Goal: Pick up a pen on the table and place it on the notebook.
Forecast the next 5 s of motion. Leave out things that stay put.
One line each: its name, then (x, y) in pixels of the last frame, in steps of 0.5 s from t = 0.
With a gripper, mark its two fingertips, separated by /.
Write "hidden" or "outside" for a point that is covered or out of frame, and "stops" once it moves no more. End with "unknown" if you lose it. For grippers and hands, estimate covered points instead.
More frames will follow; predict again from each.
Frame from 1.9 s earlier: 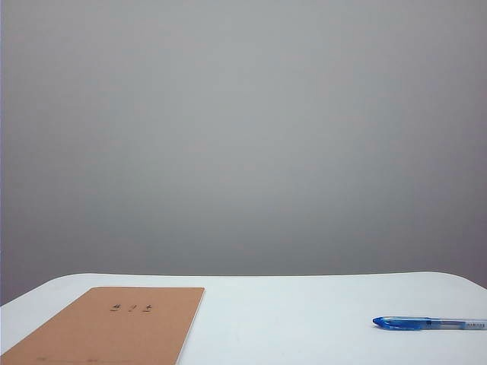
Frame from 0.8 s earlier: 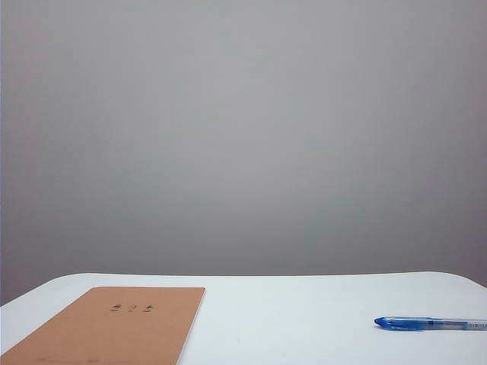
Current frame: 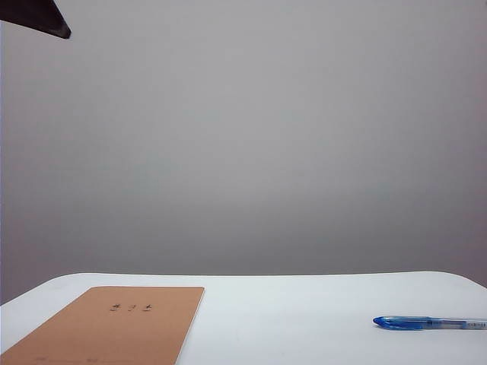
blue pen: (439, 323) (439, 323) (439, 323) (439, 323) (439, 323) (436, 320) (432, 292) (298, 232) (178, 238) (132, 300) (124, 312)
robot's left gripper: (72, 38)/(72, 38) (137, 81)/(137, 81) (184, 97)/(184, 97) (196, 116)/(196, 116) (205, 120)/(205, 120) (205, 121)/(205, 121) (202, 123)/(202, 123) (127, 83)/(127, 83) (6, 52)/(6, 52) outside outside
robot's right gripper: outside (465, 109)/(466, 109) (434, 207)/(434, 207) (429, 265)/(422, 252) (449, 317)/(438, 299) (443, 327)/(437, 316) (441, 319)/(440, 318) (307, 214)/(308, 214) (148, 219)/(151, 219) (121, 310)/(124, 310) (100, 326)/(119, 321)

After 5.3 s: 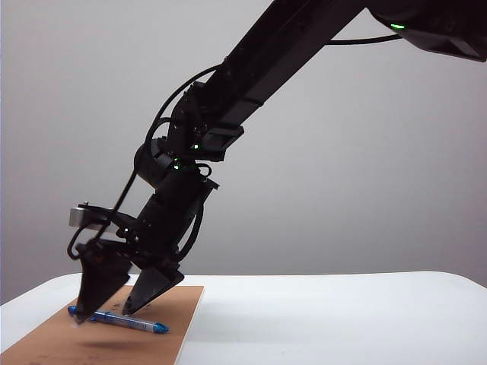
robot's right gripper: (74, 324)/(125, 317) (123, 154)/(150, 162) outside outside outside outside outside outside outside outside outside

